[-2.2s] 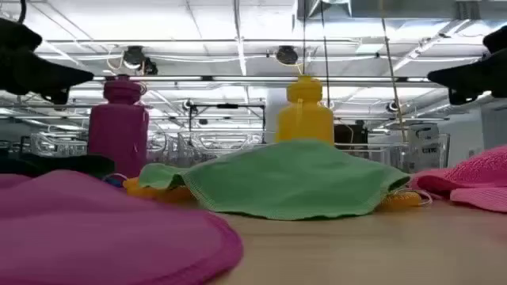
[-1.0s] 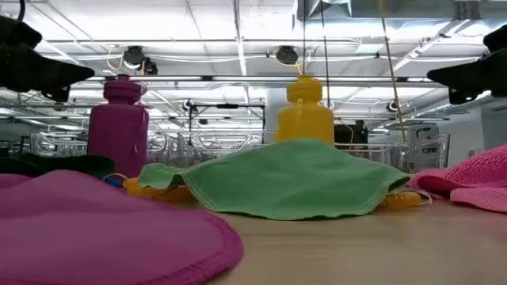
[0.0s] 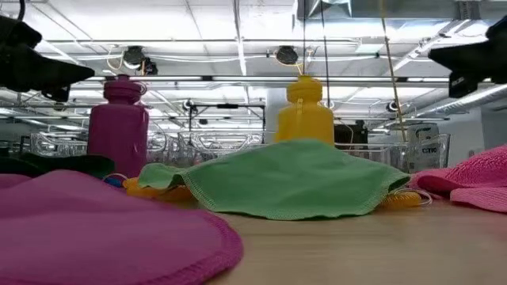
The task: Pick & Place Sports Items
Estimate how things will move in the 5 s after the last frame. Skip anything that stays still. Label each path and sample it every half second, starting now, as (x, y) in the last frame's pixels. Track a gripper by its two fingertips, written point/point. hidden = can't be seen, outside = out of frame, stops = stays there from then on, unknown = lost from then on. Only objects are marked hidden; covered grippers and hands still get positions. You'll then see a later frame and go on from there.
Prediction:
left gripper: (94, 73)/(94, 73) (94, 73)/(94, 73) (94, 73)/(94, 73) (94, 73)/(94, 73) (92, 48)/(94, 51) (89, 17)/(93, 24) (118, 26)/(125, 33) (144, 58)/(154, 62) (123, 82)/(137, 79) (124, 90)/(135, 86) (132, 95)/(137, 91)
right gripper: (429, 54)/(429, 54) (436, 25)/(436, 25) (421, 31)/(421, 31) (351, 12)/(351, 12) (323, 5)/(323, 5) (306, 1)/(306, 1) (305, 0)/(305, 0) (304, 0)/(304, 0) (301, 3)/(301, 3) stops

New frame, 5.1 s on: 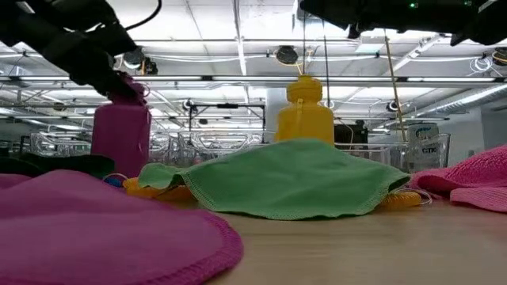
magenta water bottle: (122, 130) (132, 119) (135, 106) (137, 100) (140, 108) (142, 116) (144, 125) (145, 136) (147, 142) (151, 144) (154, 144)
left gripper: (133, 97)/(138, 92) (142, 81)/(144, 77) (141, 69)/(144, 68) (141, 67)/(145, 66) (145, 77)/(149, 76) (148, 88)/(153, 85) (151, 99)/(156, 96) (152, 112)/(157, 109) (154, 119)/(160, 115) (158, 121)/(165, 118) (158, 119)/(167, 116)

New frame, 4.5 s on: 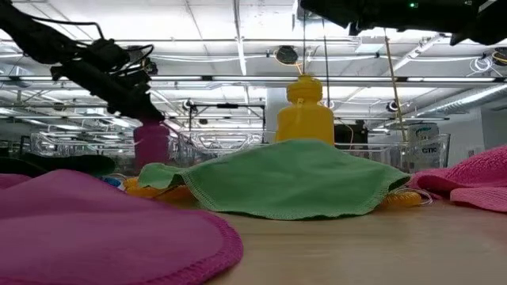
left gripper: (158, 121)/(165, 118) (158, 119)/(167, 116) (158, 116)/(169, 114) (159, 108)/(171, 106) (154, 73)/(163, 72) (127, 18)/(138, 34) (133, 17)/(151, 30) (145, 7)/(170, 24) (156, 17)/(178, 31) (163, 21)/(183, 34) (163, 20)/(183, 32)
right gripper: (299, 4)/(299, 4) (299, 4)/(299, 4) (299, 4)/(299, 4) (299, 4)/(299, 4) (299, 4)/(299, 4) (300, 3)/(300, 3) (303, 0)/(303, 0) (300, 8)/(300, 8) (341, 52)/(342, 52) (375, 90)/(377, 90) (391, 117)/(395, 118)

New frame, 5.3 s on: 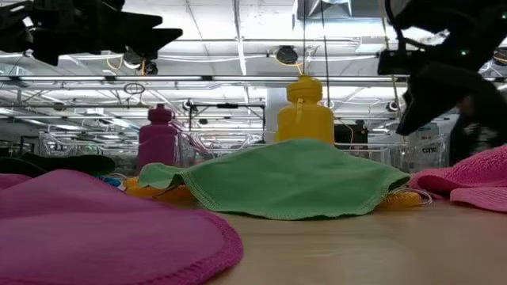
purple coil wristband: hidden hidden hidden hidden hidden (399, 157) (360, 118) (341, 110) (348, 127) (354, 144) (359, 152)
right gripper: (398, 133)/(402, 134) (410, 166)/(409, 163) (421, 187)/(417, 183) (424, 189)/(420, 186) (422, 187)/(419, 185) (402, 155)/(404, 155) (359, 108)/(362, 108) (339, 100)/(341, 100) (343, 119)/(345, 119) (347, 137)/(349, 137) (352, 145)/(355, 145)

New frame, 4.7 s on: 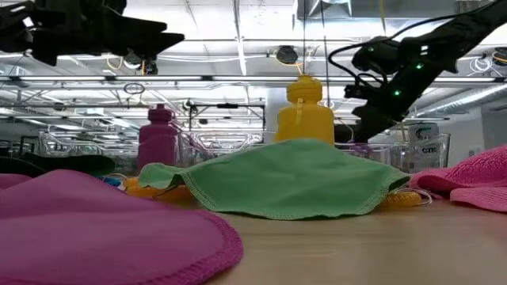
purple coil wristband: (356, 151) (360, 153) (364, 154) (366, 155) (365, 158) hidden hidden hidden hidden hidden hidden
left gripper: (167, 26)/(185, 37) (167, 28)/(185, 39) (167, 28)/(185, 39) (167, 28)/(185, 39) (167, 28)/(185, 39) (167, 28)/(185, 39) (165, 25)/(185, 38) (171, 23)/(188, 37) (170, 14)/(187, 30) (171, 15)/(188, 31) (172, 17)/(188, 33)
right gripper: (349, 144)/(351, 144) (355, 146)/(357, 146) (358, 147)/(360, 147) (360, 149)/(362, 149) (361, 150)/(357, 148) (343, 140)/(335, 136) (337, 134)/(327, 131) (324, 95)/(318, 89) (314, 36)/(318, 26) (297, 32)/(303, 25) (285, 44)/(286, 40)

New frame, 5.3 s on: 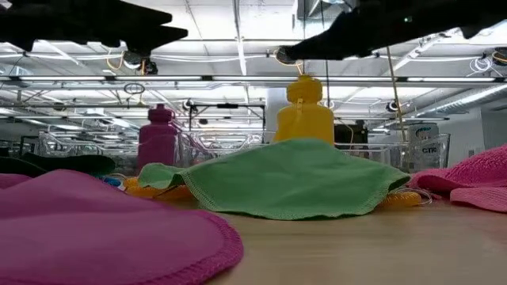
yellow water bottle: (305, 130) (305, 130) (305, 130) (305, 130) (305, 130) (305, 129) (303, 124) (302, 120) (284, 106) (284, 108) (284, 111)
left gripper: (172, 17)/(188, 33) (172, 17)/(188, 33) (172, 17)/(188, 33) (172, 17)/(188, 33) (172, 17)/(188, 33) (173, 17)/(189, 33) (181, 13)/(196, 29) (189, 9)/(204, 26) (270, 34)/(274, 44) (298, 48)/(285, 59) (292, 52)/(287, 59)
right gripper: (285, 53)/(279, 51) (293, 72)/(284, 65) (316, 81)/(301, 71) (304, 80)/(307, 89) (296, 84)/(306, 95) (293, 89)/(304, 96) (292, 84)/(302, 91) (292, 79)/(301, 86) (269, 63)/(281, 72) (269, 65)/(281, 74) (269, 69)/(280, 78)

